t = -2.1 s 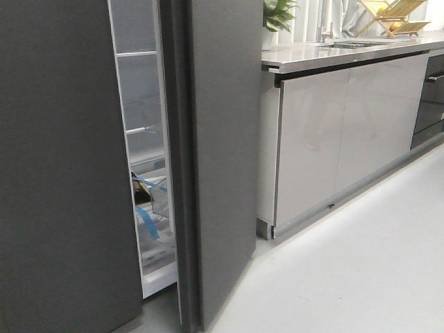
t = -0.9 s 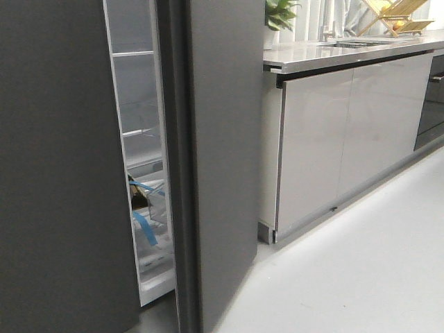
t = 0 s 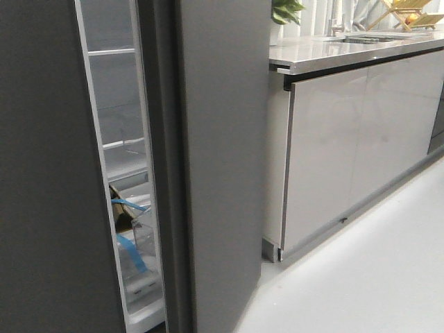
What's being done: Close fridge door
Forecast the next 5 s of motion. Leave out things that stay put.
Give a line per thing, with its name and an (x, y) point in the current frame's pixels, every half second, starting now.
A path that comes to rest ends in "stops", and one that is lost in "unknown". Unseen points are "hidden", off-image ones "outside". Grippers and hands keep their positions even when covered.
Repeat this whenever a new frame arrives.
dark gray fridge door: (209, 157) (216, 160) (204, 160) (187, 160) (170, 160) (164, 160) (162, 160) stops

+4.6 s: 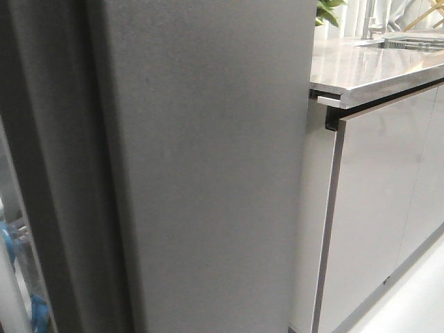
dark gray fridge door: (162, 160) (160, 161) (158, 161) (156, 162) (153, 162) stops

